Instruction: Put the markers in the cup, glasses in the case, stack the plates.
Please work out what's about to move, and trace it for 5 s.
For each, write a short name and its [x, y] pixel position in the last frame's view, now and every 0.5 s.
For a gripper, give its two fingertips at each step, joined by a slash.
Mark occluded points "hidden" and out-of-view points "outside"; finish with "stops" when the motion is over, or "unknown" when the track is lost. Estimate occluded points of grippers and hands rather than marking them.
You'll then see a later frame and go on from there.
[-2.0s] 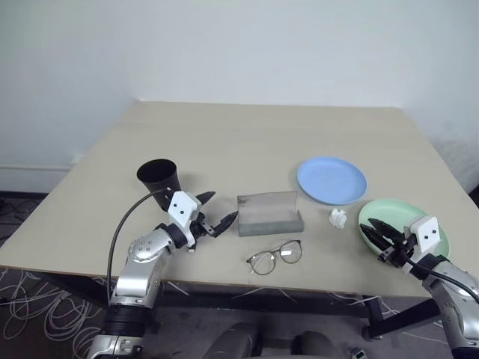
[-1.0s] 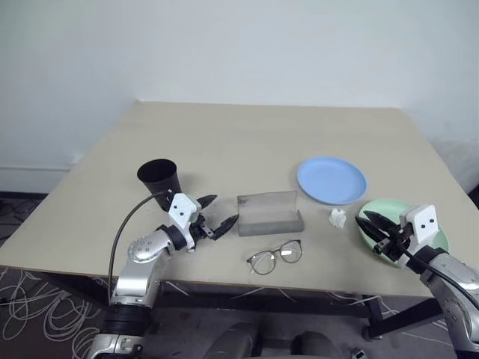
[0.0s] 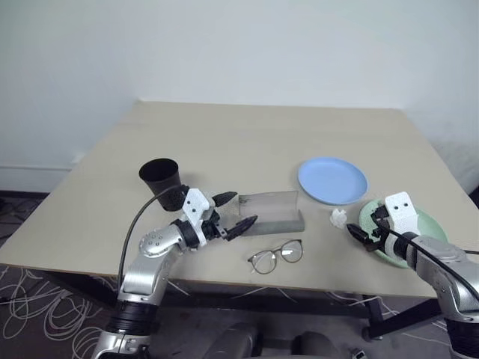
green plate: [404, 233] [403, 230] [401, 227] [403, 222] [377, 184] [325, 172] [319, 176] stops
crumpled white tissue: [338, 218] [337, 218] [335, 217] [333, 216] [330, 216] [328, 215] [328, 215] [326, 214] [326, 213] [325, 195] [321, 175]
grey glasses case: [270, 215] [269, 214] [268, 214] [266, 213] [263, 213] [261, 213] stops
marker with blue cap: hidden hidden hidden [171, 236] [168, 237] hidden hidden [162, 239] stops
left gripper: [238, 193]/[258, 216] [245, 192]/[265, 217] [249, 192]/[268, 217] [252, 190]/[272, 215] [253, 187]/[273, 212] [254, 185]/[273, 209] [254, 184]/[273, 209] [255, 184]/[275, 208] [256, 183]/[275, 208] [256, 184]/[276, 209] [256, 187]/[275, 213]
right gripper: [346, 224]/[372, 215] [349, 221]/[368, 213] [354, 217]/[366, 211] [359, 212]/[365, 207] [340, 192]/[344, 187] [303, 185]/[305, 179] [310, 174]/[317, 165] [320, 212]/[330, 194] [320, 217]/[327, 205] [322, 197]/[328, 192] [319, 175]/[328, 167]

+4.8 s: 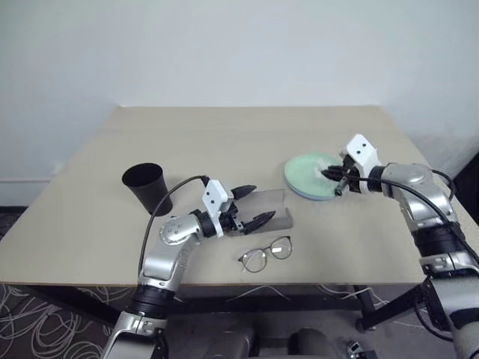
crumpled white tissue: [324, 169] [317, 183] stops
eyeglasses: [267, 255] [265, 254] [264, 254] [263, 254] [263, 254] [263, 254] [263, 254] [263, 253] [264, 249] [262, 214] [258, 199]
left gripper: [257, 186]/[276, 212] [254, 189]/[273, 214] [256, 204]/[270, 230] [258, 218]/[267, 246] [260, 231]/[264, 261] [262, 243]/[263, 266] [264, 247]/[264, 262] [265, 247]/[266, 256] [267, 244]/[267, 248] [264, 210]/[264, 213] [260, 194]/[260, 201]
right gripper: [320, 172]/[327, 168] [316, 179]/[330, 166] [312, 196]/[323, 179] [307, 212]/[316, 192] [304, 224]/[312, 202] [303, 225]/[313, 205] [303, 225]/[314, 205] [303, 225]/[314, 205] [302, 226]/[313, 206] [301, 231]/[310, 210] [299, 235]/[307, 214]

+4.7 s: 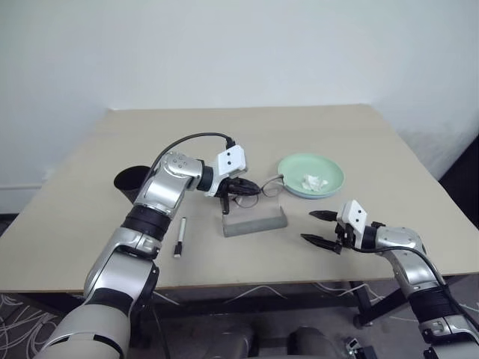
eyeglasses: [259, 192] [258, 203] [257, 214] [257, 216] [257, 216] [257, 216] hidden hidden hidden hidden hidden
left gripper: [261, 189]/[261, 191] [260, 198]/[260, 207] [258, 206]/[258, 222] [259, 194]/[261, 212] [255, 174]/[258, 182] [247, 191]/[248, 194] [230, 192]/[235, 194] [213, 193]/[222, 194] [186, 196]/[203, 198] [173, 208]/[198, 210] [166, 218]/[193, 221]
right gripper: [300, 234]/[308, 213] [298, 235]/[307, 215] [296, 237]/[305, 216] [294, 237]/[303, 216] [296, 232]/[306, 212] [301, 214]/[313, 193] [300, 213]/[311, 192] [299, 212]/[309, 190] [297, 210]/[307, 189] [294, 212]/[304, 191] [292, 214]/[302, 193]

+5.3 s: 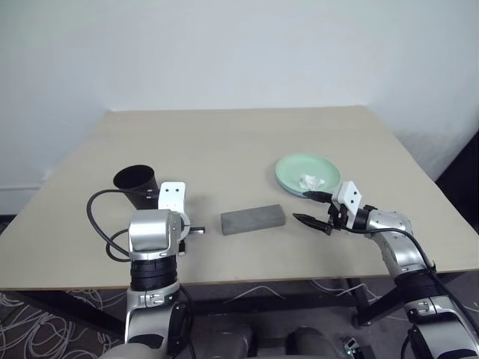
marker with black cap: [183, 236] hidden [133, 133] hidden [138, 194] hidden [139, 194] stops
marker with blue cap: hidden hidden [156, 242] [156, 242] [154, 242] [154, 242] [154, 242] [159, 242] [163, 242] [167, 241] [170, 241]
left gripper: [178, 222]/[184, 222] [198, 156]/[205, 156] [128, 117]/[137, 117] [125, 119]/[146, 121] [146, 153]/[177, 158] [154, 196]/[190, 201] [148, 218]/[184, 222] [154, 219]/[180, 222] [160, 220]/[176, 221] [167, 220]/[179, 221] [170, 220]/[180, 221]

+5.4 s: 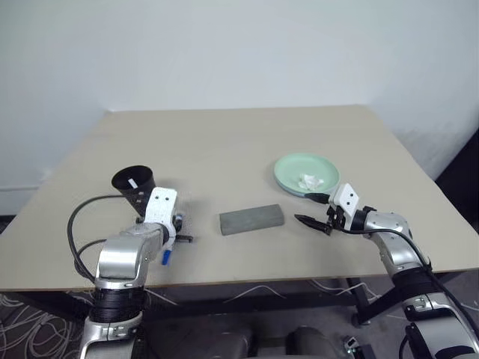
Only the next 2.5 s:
marker with blue cap: [171, 240] [158, 149] hidden hidden hidden [144, 189]
left gripper: [172, 220]/[180, 221] [159, 131]/[167, 132] [134, 116]/[151, 119] [150, 141]/[169, 149] [175, 173]/[194, 185] [188, 195]/[207, 209]
right gripper: [294, 215]/[304, 195] [293, 214]/[303, 194] [293, 213]/[304, 193] [300, 208]/[311, 188] [307, 202]/[320, 183] [318, 197]/[332, 179]

